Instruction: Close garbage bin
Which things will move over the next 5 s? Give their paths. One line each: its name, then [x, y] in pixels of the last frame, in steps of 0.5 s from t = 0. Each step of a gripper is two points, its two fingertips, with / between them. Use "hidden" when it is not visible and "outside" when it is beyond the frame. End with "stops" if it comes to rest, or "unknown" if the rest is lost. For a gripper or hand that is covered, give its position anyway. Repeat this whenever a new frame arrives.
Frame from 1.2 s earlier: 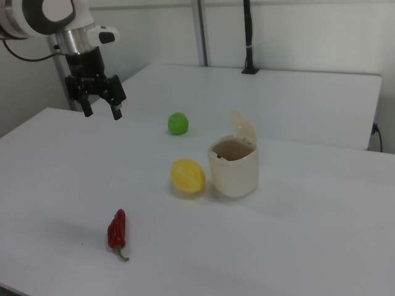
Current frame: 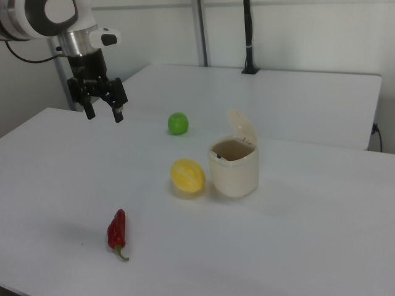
cream garbage bin lid: [243, 127] [243, 127] [243, 127] [243, 127] [243, 127] [243, 127] [243, 127] [241, 129] [238, 135] [235, 141] [234, 144]
gripper: [121, 121]/[95, 119] [118, 125]/[106, 124] [116, 126]/[116, 126] [159, 113]/[159, 113] [207, 103]/[207, 103] [244, 98]/[244, 98] [258, 107]/[258, 107] [256, 108]/[256, 108] [240, 117]/[240, 116] [227, 135]/[227, 135] [221, 142]/[221, 141]

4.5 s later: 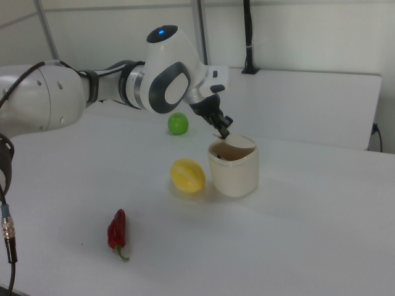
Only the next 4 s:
gripper: [227, 135]/[227, 135] [221, 141]/[221, 141] [222, 149]/[222, 149] [223, 152]/[223, 152] [223, 152]/[223, 152] [223, 152]/[223, 152] [216, 146]/[216, 146] [166, 132]/[166, 132] [119, 120]/[117, 119]

